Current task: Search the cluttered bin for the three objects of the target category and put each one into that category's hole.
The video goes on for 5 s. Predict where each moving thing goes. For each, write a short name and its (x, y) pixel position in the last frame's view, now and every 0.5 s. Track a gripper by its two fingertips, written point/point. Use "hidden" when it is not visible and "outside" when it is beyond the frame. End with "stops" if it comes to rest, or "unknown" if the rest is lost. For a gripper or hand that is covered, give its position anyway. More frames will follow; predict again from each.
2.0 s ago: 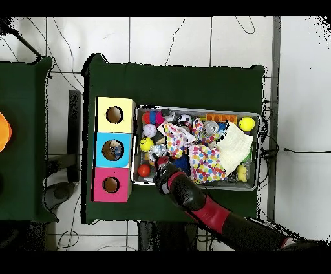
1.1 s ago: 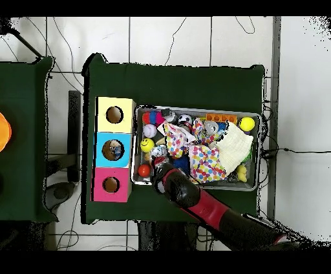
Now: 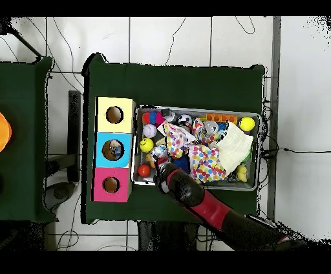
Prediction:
crumpled silver-blue can: (159, 153) (160, 152) (159, 151) (159, 150) (161, 146) (163, 141) (159, 140) (157, 139) stops
orange plush toy: (152, 159) (152, 160) (152, 159) (152, 158) (153, 157) (157, 150) hidden hidden hidden hidden hidden
gripper: (157, 159)/(160, 166) (157, 158)/(161, 166) (158, 158)/(160, 162) (157, 157)/(159, 162) (159, 154)/(161, 158) (164, 150)/(166, 153) (170, 144)/(170, 144) (165, 140)/(165, 140) (162, 142)/(162, 142) (162, 148)/(162, 148) (162, 148)/(162, 148)

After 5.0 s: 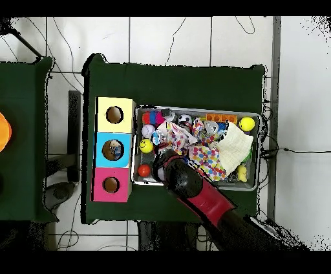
gripper: (162, 148)/(162, 148) (158, 145)/(158, 145) (152, 141)/(155, 147) (150, 139)/(155, 148) (150, 139)/(155, 147) (150, 138)/(155, 147) (152, 137)/(156, 146) (154, 136)/(158, 144) (157, 130)/(161, 138) stops

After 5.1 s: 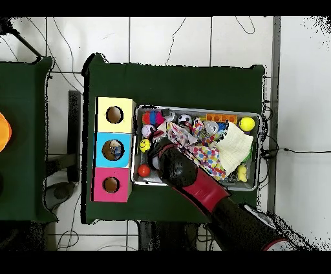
gripper: (155, 132)/(160, 140) (157, 132)/(161, 141) (158, 135)/(162, 144) (160, 137)/(164, 146) (160, 136)/(163, 144) (160, 134)/(164, 142) (162, 133)/(165, 141) (161, 134)/(164, 142) (161, 133)/(165, 141) (160, 130)/(164, 138) (157, 127)/(161, 135)

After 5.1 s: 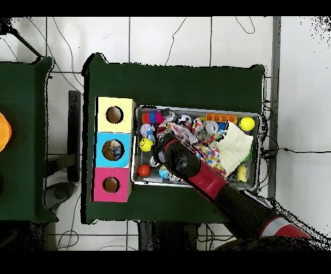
polka-dot cloth: (180, 136) (180, 136) (180, 136) (180, 136) (182, 137) (183, 138) (185, 139) stops
gripper: (157, 128)/(161, 135) (157, 128)/(161, 135) (154, 124)/(158, 133) (153, 120)/(157, 128) (159, 117)/(163, 126) (174, 120)/(177, 130) (177, 127)/(180, 136) (179, 132)/(183, 141) (180, 132)/(183, 142) (179, 128)/(182, 138) (176, 126)/(179, 136)

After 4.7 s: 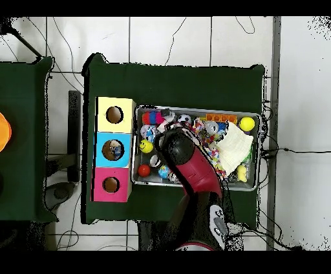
gripper: (178, 127)/(181, 137) (173, 125)/(176, 135) (167, 125)/(171, 134) (165, 123)/(168, 132) (162, 123)/(165, 132) (162, 118)/(165, 128) (163, 115)/(166, 124) (165, 115)/(168, 124) (168, 115)/(171, 124) stops

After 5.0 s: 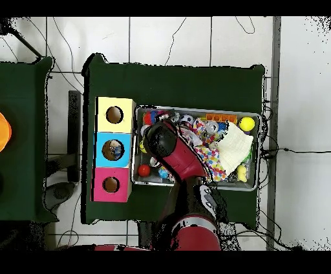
crumpled silver-blue can: hidden hidden hidden hidden hidden hidden (156, 132) (156, 133) (155, 135) (152, 137) (146, 138)
gripper: (169, 116)/(173, 125) (170, 116)/(174, 125) (169, 115)/(173, 124) (169, 116)/(173, 124) (169, 117)/(173, 125) (168, 119)/(172, 128) (169, 126)/(173, 134) (171, 131)/(175, 139) (171, 133)/(176, 141) (167, 136)/(171, 144) (159, 138)/(163, 146)

